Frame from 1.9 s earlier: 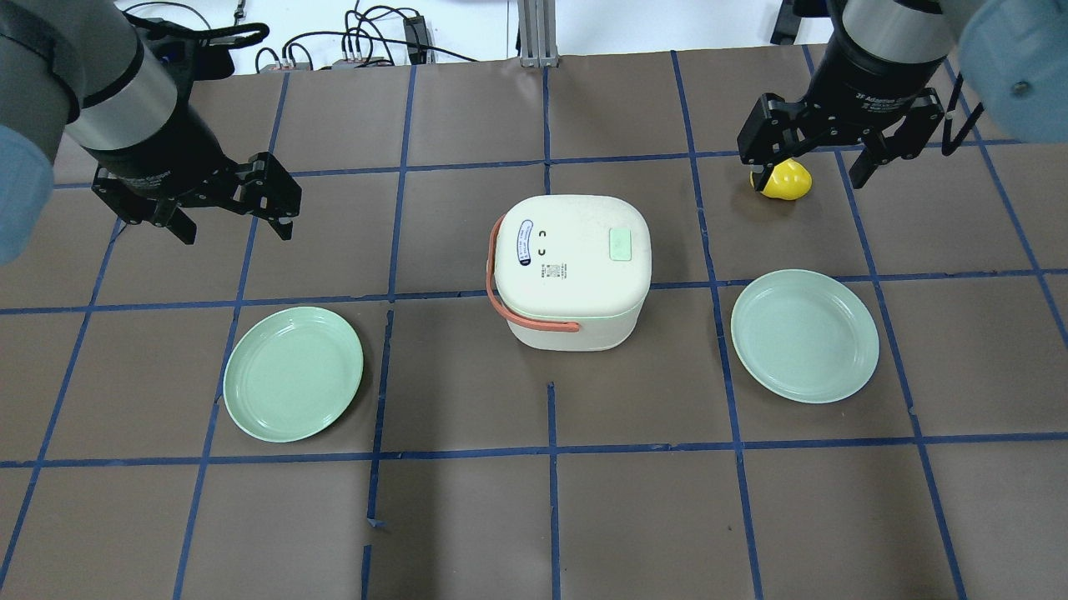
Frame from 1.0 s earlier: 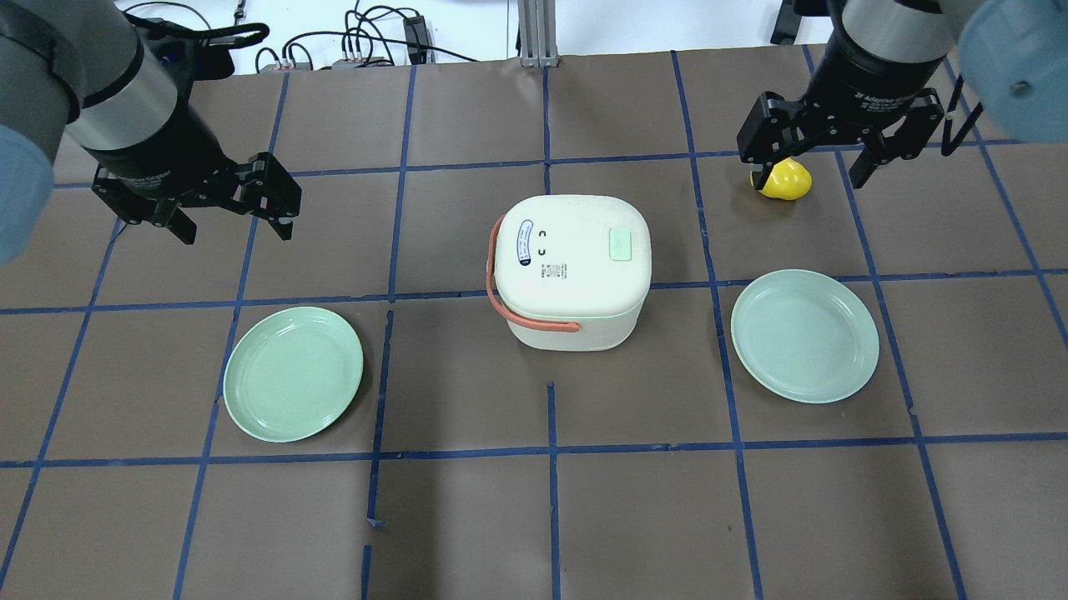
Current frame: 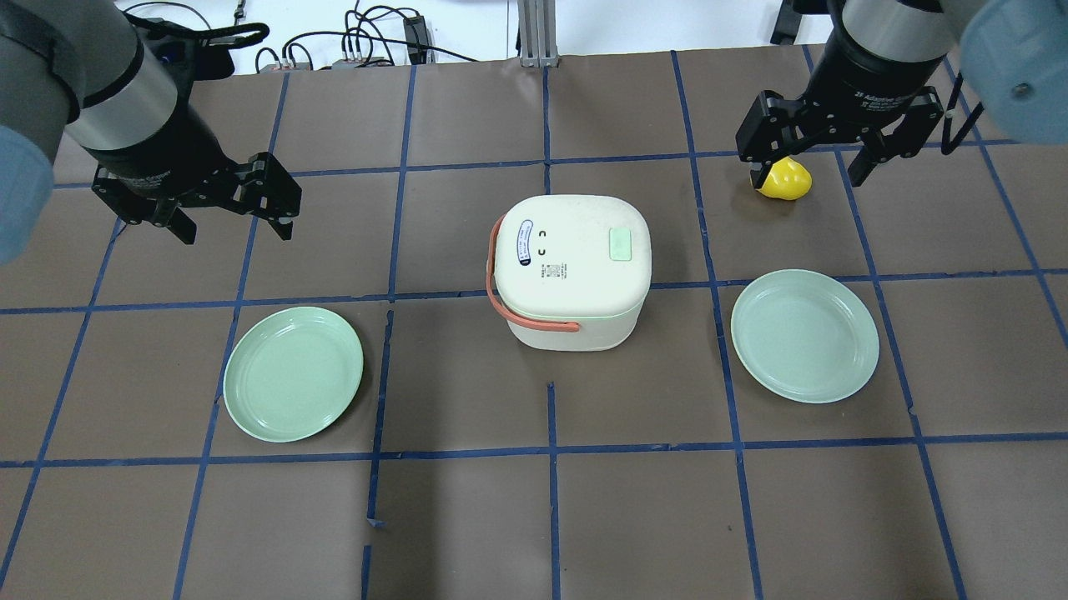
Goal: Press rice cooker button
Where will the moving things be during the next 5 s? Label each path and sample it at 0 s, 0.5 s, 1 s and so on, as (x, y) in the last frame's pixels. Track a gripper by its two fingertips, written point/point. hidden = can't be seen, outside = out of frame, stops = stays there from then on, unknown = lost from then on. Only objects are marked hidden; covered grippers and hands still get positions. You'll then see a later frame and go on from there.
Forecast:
right gripper: (758, 187)/(854, 185) (755, 185)/(850, 179) (764, 189)/(808, 186) (706, 201)/(715, 201) (661, 207)/(668, 207) (641, 210)/(648, 210) (630, 214)/(636, 214) (624, 217)/(630, 217) (619, 221)/(625, 221) (618, 229)/(624, 229) (619, 233)/(625, 233)

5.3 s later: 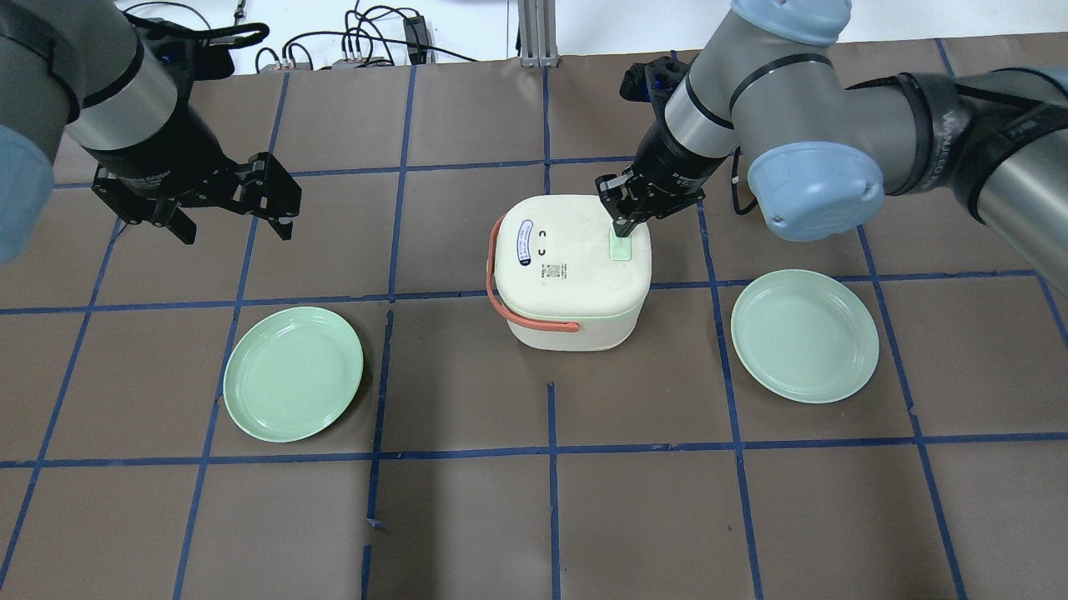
right gripper: (619, 235)/(626, 235) (617, 239)/(624, 239) (617, 240)/(624, 240) (618, 237)/(625, 237) (619, 234)/(626, 234) (621, 221)/(673, 218) (653, 190)/(741, 184) (696, 172)/(790, 166) (724, 185)/(819, 180) (744, 189)/(840, 185) (751, 178)/(847, 173)

